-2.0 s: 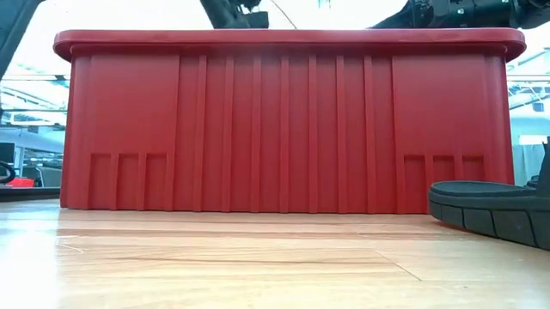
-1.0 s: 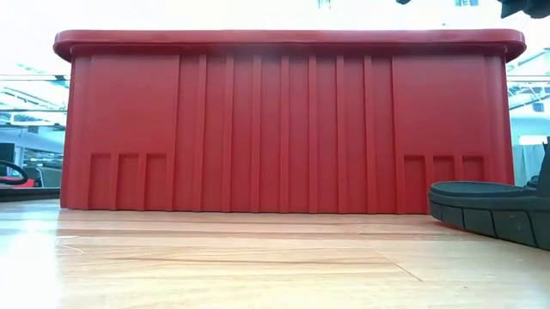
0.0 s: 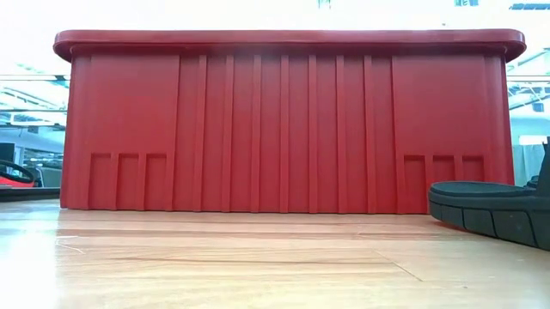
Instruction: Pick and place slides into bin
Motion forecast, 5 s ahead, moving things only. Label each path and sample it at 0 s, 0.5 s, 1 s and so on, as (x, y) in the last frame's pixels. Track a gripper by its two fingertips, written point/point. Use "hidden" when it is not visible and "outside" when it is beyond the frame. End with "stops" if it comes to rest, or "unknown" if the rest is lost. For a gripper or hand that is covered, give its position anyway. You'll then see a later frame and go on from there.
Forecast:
black slide sandal: (503, 213) (503, 213) (503, 213) (505, 213) (507, 213) (481, 162) (424, 31) hidden hidden (374, 25) hidden
right gripper: outside outside outside outside outside outside outside outside outside (354, 34)/(364, 36) (346, 67)/(356, 68)

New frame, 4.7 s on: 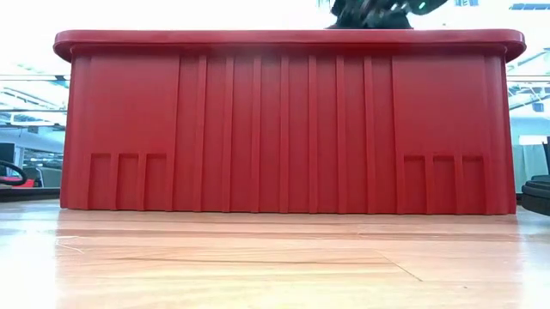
right gripper: (354, 34)/(364, 36) (341, 89)/(350, 90) (330, 127)/(338, 127) (325, 121)/(335, 121) (315, 123)/(335, 123) (309, 116)/(335, 116) (307, 94)/(333, 95) (305, 73)/(331, 75) outside outside outside

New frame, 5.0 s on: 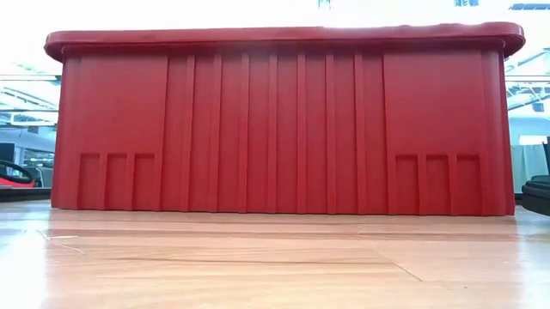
right gripper: outside outside outside outside outside outside outside outside outside (305, 56)/(314, 58) (295, 93)/(303, 94)

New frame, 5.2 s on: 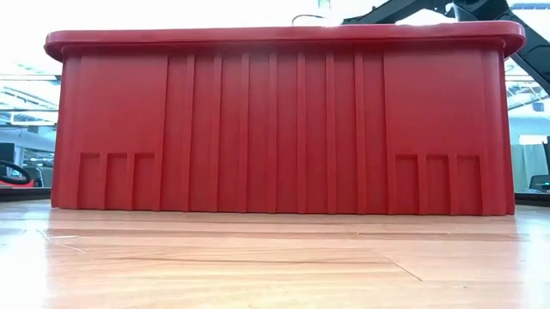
right gripper: (290, 107)/(299, 109) (293, 125)/(302, 127) (296, 142)/(305, 144) (296, 148)/(306, 150) (294, 149)/(311, 151) (288, 145)/(314, 147) (285, 119)/(312, 121) (294, 70)/(325, 76) (303, 21)/(338, 31) (350, 6)/(361, 8) outside

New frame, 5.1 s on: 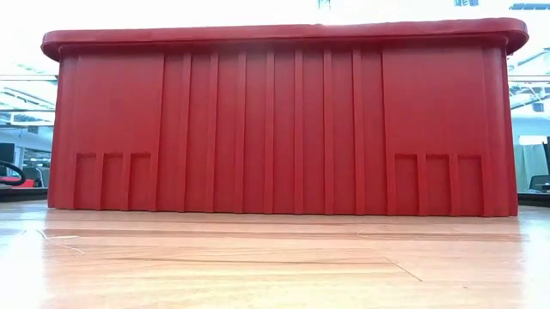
left gripper: outside outside outside outside (135, 4)/(140, 4) (114, 21)/(121, 21) (106, 14)/(113, 13) (103, 24)/(110, 23) (111, 33)/(117, 31) (130, 25)/(133, 26) (138, 20)/(139, 23)
right gripper: outside (404, 9)/(408, 9) outside outside (431, 1)/(437, 2) (450, 13)/(456, 15) (463, 16)/(469, 20) (467, 21)/(472, 25) (456, 13)/(459, 16) (445, 10)/(447, 14) (442, 14)/(443, 19)

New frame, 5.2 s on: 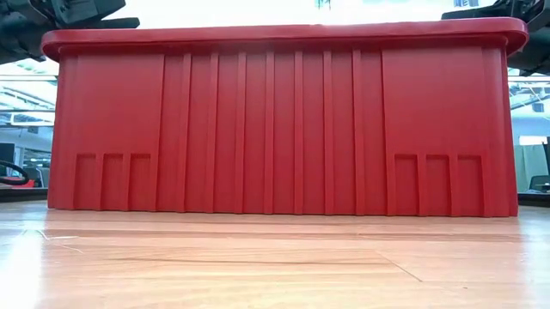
right gripper: (442, 15)/(443, 20) (434, 23)/(436, 27) stops

